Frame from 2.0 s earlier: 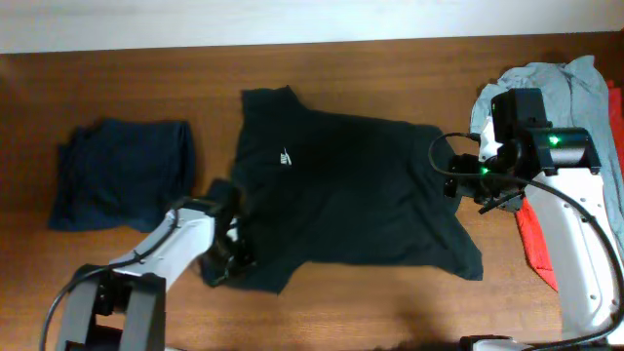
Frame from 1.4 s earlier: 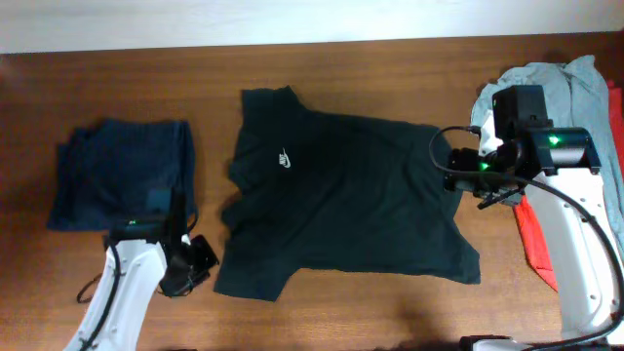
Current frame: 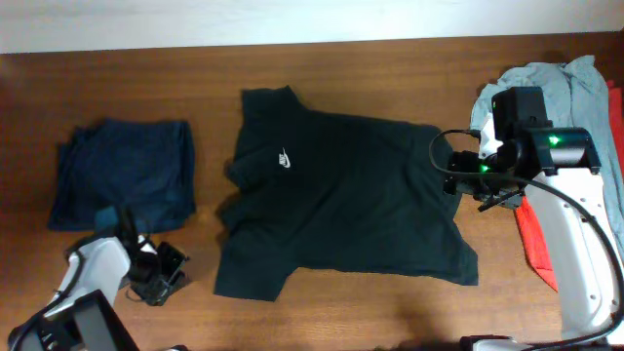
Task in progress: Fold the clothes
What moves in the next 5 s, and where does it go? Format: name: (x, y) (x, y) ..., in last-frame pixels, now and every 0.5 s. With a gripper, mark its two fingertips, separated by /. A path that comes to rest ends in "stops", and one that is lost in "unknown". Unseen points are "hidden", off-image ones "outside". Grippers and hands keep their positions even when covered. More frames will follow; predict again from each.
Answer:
dark Nike T-shirt: (335, 197) (335, 197) (335, 197) (335, 197) (335, 197) (335, 197) (335, 197) (335, 197) (332, 199) (313, 212) (312, 213)
robot's left gripper: (188, 282)/(188, 282) (204, 261)/(209, 258) (221, 244)/(233, 241) (230, 252)/(230, 252) (216, 262)/(239, 256) (211, 263)/(235, 256) (200, 261)/(224, 254) (211, 254)/(235, 252) (219, 261)/(219, 261) (185, 291)/(185, 291) (181, 292)/(181, 292)
robot's right gripper: (445, 184)/(482, 192) (445, 181)/(482, 190) (445, 182)/(482, 190) (445, 183)/(482, 191) (445, 183)/(482, 191) (445, 183)/(482, 192) (445, 183)/(482, 192) (445, 183)/(482, 191) (445, 183)/(482, 192) (444, 172)/(481, 181) (427, 147)/(453, 155)

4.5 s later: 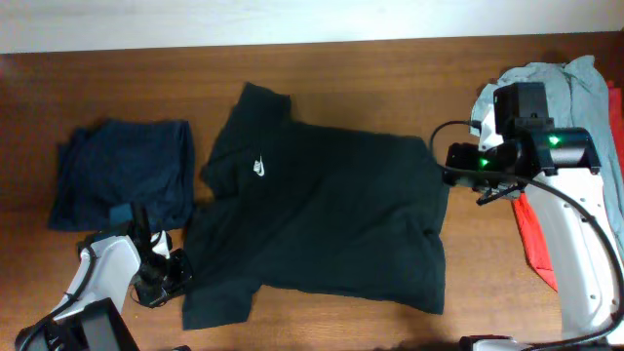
dark Nike T-shirt: (313, 212) (312, 213) (311, 214) (312, 215) (313, 217) (313, 217) (313, 217) (321, 210) (325, 207) stops
robot's left gripper: (185, 291)/(185, 291) (181, 292)/(181, 292) (181, 292)/(181, 292) (181, 292)/(181, 292) (180, 292)/(180, 292) (179, 289)/(181, 289) (163, 266)/(186, 252) (177, 217)/(200, 210) (217, 138)/(232, 142) (235, 120)/(248, 124) (230, 111)/(235, 113)
robot's right gripper: (444, 172)/(481, 181) (427, 147)/(453, 155) (424, 164)/(446, 171) (428, 170)/(428, 170) (455, 158)/(464, 159) (451, 161)/(456, 163) (437, 159)/(439, 159) (437, 125)/(439, 126) (442, 107)/(448, 110) (412, 123)/(422, 124) (412, 124)/(423, 125)

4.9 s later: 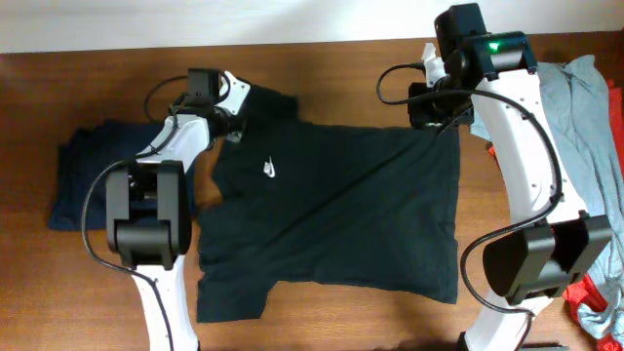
dark Nike T-shirt: (325, 207) (305, 188) (300, 184) (312, 181) (318, 183) (321, 184) (321, 184) (321, 186) (318, 191) (316, 195) (315, 196)
robot's left gripper: (233, 116)/(240, 119) (201, 103)/(207, 104) (199, 104)/(205, 105) (198, 104)/(205, 105) (188, 114)/(207, 116) (155, 98)/(184, 99) (218, 194)/(232, 192) (237, 219)/(244, 217) (227, 248)/(227, 248) (218, 248)/(225, 245) (188, 233)/(215, 225)
robot's right gripper: (412, 123)/(423, 124) (410, 126)/(428, 128) (406, 191)/(422, 194) (427, 196)/(437, 200) (439, 196)/(457, 203) (459, 171)/(489, 182) (454, 193)/(486, 206) (446, 198)/(477, 211) (444, 194)/(476, 207) (435, 216)/(469, 230) (436, 222)/(469, 237)

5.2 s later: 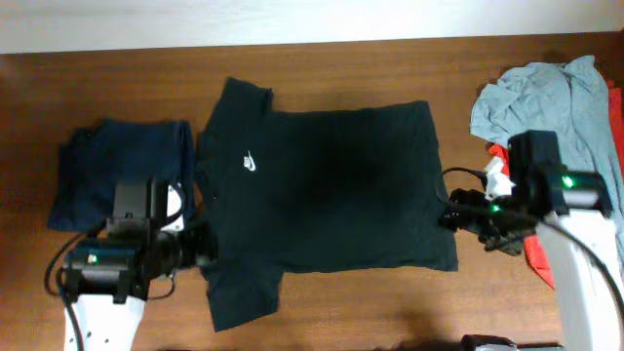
dark Nike T-shirt: (315, 196) (315, 196) (315, 196) (315, 196) (316, 194) (318, 191) (319, 189) (320, 191) (322, 192) (323, 181) (323, 178)
robot's left gripper: (181, 251)/(214, 241) (210, 320)/(237, 303) (219, 342)/(242, 323) (217, 332)/(241, 308) (237, 303)/(237, 303) (222, 272)/(222, 272) (215, 264)/(215, 264) (215, 264)/(215, 264) (212, 270)/(212, 270) (206, 237)/(206, 237) (210, 206)/(210, 206)
robot's right gripper: (440, 222)/(479, 237) (434, 232)/(473, 251) (433, 231)/(471, 249) (433, 230)/(471, 248) (433, 228)/(471, 246) (431, 234)/(469, 254) (424, 258)/(452, 278) (433, 258)/(445, 268) (446, 278)/(448, 280) (446, 252)/(451, 255) (436, 212)/(441, 216)

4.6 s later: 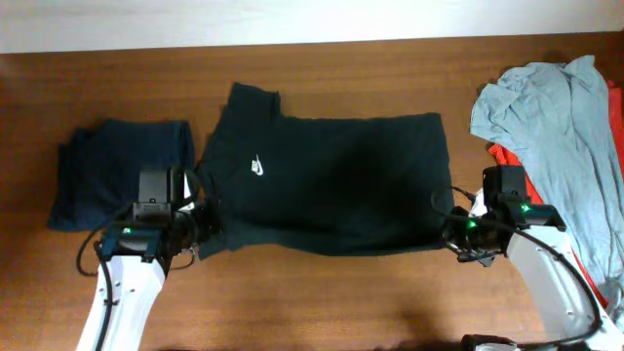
robot's left gripper: (206, 222)/(206, 222) (211, 208)/(211, 208) stops
robot's right gripper: (441, 239)/(447, 243) (433, 210)/(441, 215) (421, 219)/(439, 232) (420, 221)/(433, 231) (420, 210)/(438, 224) (416, 213)/(435, 228) (422, 216)/(439, 229) (430, 228)/(441, 237) (425, 204)/(443, 217) (415, 216)/(432, 228) (429, 230)/(429, 230)

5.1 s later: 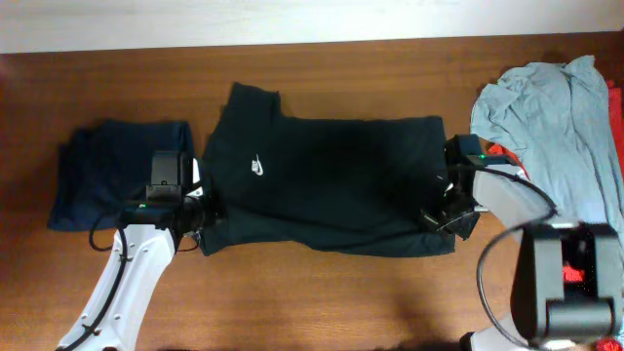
robot's left gripper: (211, 208)/(211, 208) (211, 211)/(211, 211) (206, 197)/(206, 197) (194, 198)/(216, 190) (201, 198)/(221, 195) (249, 216)/(255, 218) (239, 230)/(257, 238) (244, 222)/(244, 222) (247, 182)/(247, 182) (242, 169)/(256, 177) (196, 182)/(238, 191)
robot's right gripper: (430, 230)/(430, 230) (449, 220)/(449, 220) (456, 205)/(456, 205) (447, 189)/(459, 197) (440, 205)/(454, 212) (421, 211)/(422, 211) stops

